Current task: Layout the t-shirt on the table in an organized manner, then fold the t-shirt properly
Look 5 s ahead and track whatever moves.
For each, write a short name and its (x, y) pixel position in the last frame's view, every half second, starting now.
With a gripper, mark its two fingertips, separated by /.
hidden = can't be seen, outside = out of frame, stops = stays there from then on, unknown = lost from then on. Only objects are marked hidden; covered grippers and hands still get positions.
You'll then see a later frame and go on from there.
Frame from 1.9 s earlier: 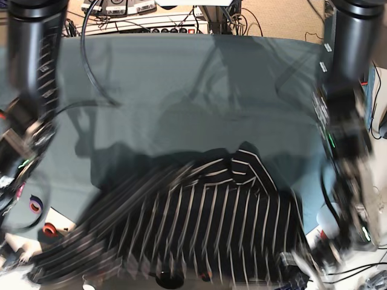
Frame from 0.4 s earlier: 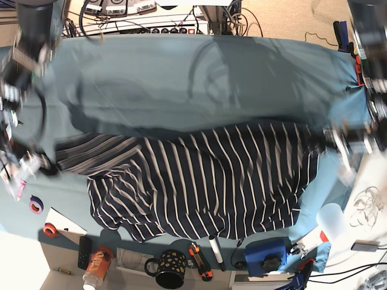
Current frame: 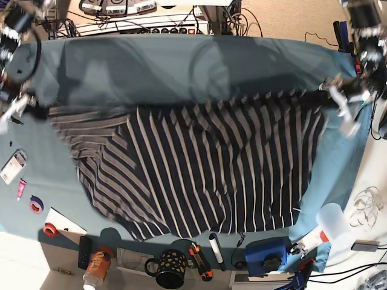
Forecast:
dark striped t-shirt: (197, 163) (203, 151) (203, 145) (204, 143) (204, 143) (204, 143) (204, 142) (204, 141) (203, 138) (201, 135) (201, 133)
robot's left gripper: (308, 107)/(307, 107) (320, 98)/(319, 98) (322, 95)/(322, 94) (345, 104)/(337, 102) (382, 119)/(375, 119) (383, 121)/(375, 120) stops
robot's right gripper: (50, 112)/(50, 112) (57, 88)/(57, 88) (64, 73)/(64, 73) (63, 82)/(60, 81) (39, 130)/(34, 129) (89, 159)/(82, 159) (105, 140)/(104, 140) (71, 107)/(70, 107) (71, 61)/(70, 62) (49, 80)/(40, 81) (57, 152)/(48, 152)

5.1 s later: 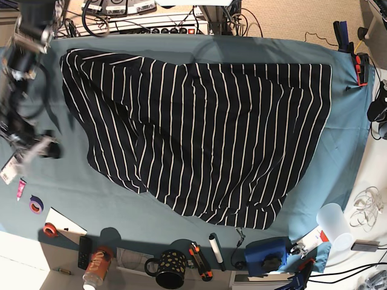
dark striped t-shirt: (201, 133) (201, 133) (201, 133) (201, 133) (197, 132) (197, 132) (197, 132) (194, 132) (188, 131) stops
robot's left gripper: (381, 123)/(374, 123) (382, 124)/(375, 124) (336, 162)/(325, 160) (289, 156)/(277, 153) (290, 156)/(279, 153) (290, 147)/(279, 145) (307, 128)/(299, 128) (309, 126)/(302, 126) (305, 130)/(298, 129) (305, 153)/(297, 151) (290, 217)/(279, 213)
robot's right gripper: (69, 150)/(60, 150) (108, 155)/(99, 156) (101, 159)/(100, 160) (96, 161)/(96, 161) (46, 167)/(46, 167) (69, 167)/(62, 167) (100, 160)/(93, 160) (84, 159)/(83, 159) (48, 160)/(47, 159) (60, 155)/(54, 155) (35, 163)/(31, 160)

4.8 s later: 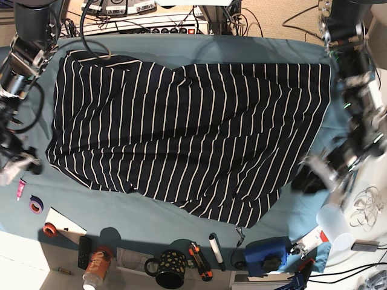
dark striped t-shirt: (186, 131) (186, 131) (186, 131) (186, 131) (192, 134) (200, 138) (202, 140) stops
robot's left gripper: (305, 194)/(295, 192) (283, 222)/(272, 219) (286, 202)/(276, 200) (270, 195)/(269, 195) (307, 216)/(306, 216) (314, 238)/(312, 238) (325, 242)/(313, 241) (323, 240)/(319, 240) (358, 183)/(355, 183) (384, 118)/(381, 118) (380, 109)/(377, 109)
robot's right gripper: (45, 168)/(40, 165) (38, 157)/(33, 154) (39, 156)/(34, 153) (40, 156)/(35, 153) (40, 156)/(35, 153) (40, 156)/(35, 153) (40, 159)/(35, 156) (42, 166)/(39, 163) (28, 127)/(25, 125) (64, 74)/(61, 72) (92, 73)/(89, 72)

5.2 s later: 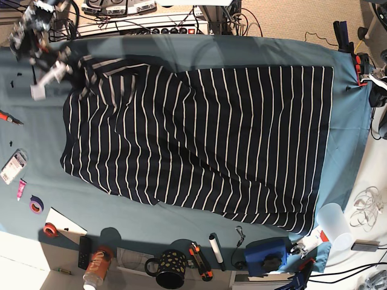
dark striped t-shirt: (204, 140) (210, 146) (215, 150) (215, 150) (215, 150) (215, 150) (216, 150) (216, 150) (213, 150) (208, 149) (208, 148)
robot's left gripper: (377, 108)/(375, 108) (374, 94)/(371, 94) (369, 90)/(366, 90) (369, 92)/(367, 92) (368, 94)/(366, 94) (368, 94)/(366, 94) (368, 94)/(366, 94) (346, 91)/(344, 90) (339, 88)/(337, 87) (329, 83)/(317, 84) (318, 76)/(309, 79)
robot's right gripper: (94, 84)/(93, 84) (71, 154)/(70, 154) (71, 174)/(70, 174) (24, 174)/(18, 173) (69, 111)/(61, 112) (90, 102)/(89, 102) (82, 145)/(81, 146) (74, 133)/(73, 134) (74, 130)/(74, 130) (39, 108)/(39, 108) (49, 103)/(48, 103)

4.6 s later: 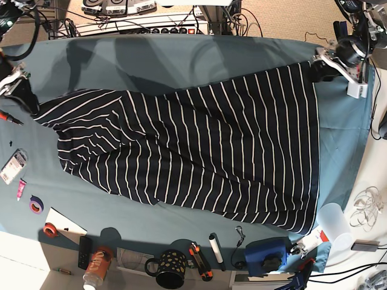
dark striped t-shirt: (207, 149) (208, 148) (208, 148) (207, 145) (206, 141) (208, 131) (208, 127) (206, 146) (204, 152) (202, 156) (202, 157)
robot's left gripper: (324, 82)/(313, 83) (316, 77)/(308, 79) (301, 75)/(293, 76) (294, 83)/(291, 83) (323, 79)/(322, 79) (344, 73)/(343, 73) (350, 72)/(350, 72) (340, 101)/(340, 102) (334, 136)/(333, 136) (329, 154)/(328, 154) (327, 166)/(327, 166)
robot's right gripper: (42, 106)/(42, 106) (49, 103)/(48, 103) (49, 103)/(48, 103) (49, 103)/(48, 103) (54, 80)/(53, 80) (59, 42)/(58, 42) (59, 42)/(59, 42) (54, 84)/(54, 84) (62, 113)/(62, 114) (61, 121)/(60, 121) (59, 142)/(59, 142)

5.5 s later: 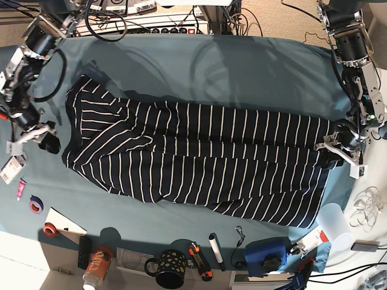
robot's left gripper: (337, 168)/(326, 169) (375, 173)/(366, 174) (372, 122)/(363, 123) (372, 118)/(363, 118) (372, 117)/(363, 118) (372, 117)/(363, 118) (370, 118)/(361, 118) (371, 119)/(361, 120) (369, 119)/(360, 120) (350, 136)/(341, 138) (337, 131)/(330, 135)
robot's right gripper: (61, 149)/(54, 146) (13, 134)/(8, 131) (51, 83)/(46, 80) (87, 84)/(81, 83) (79, 88)/(74, 87) (55, 90)/(47, 88) (96, 85)/(88, 83) (99, 93)/(93, 91) (102, 101)/(93, 98) stops

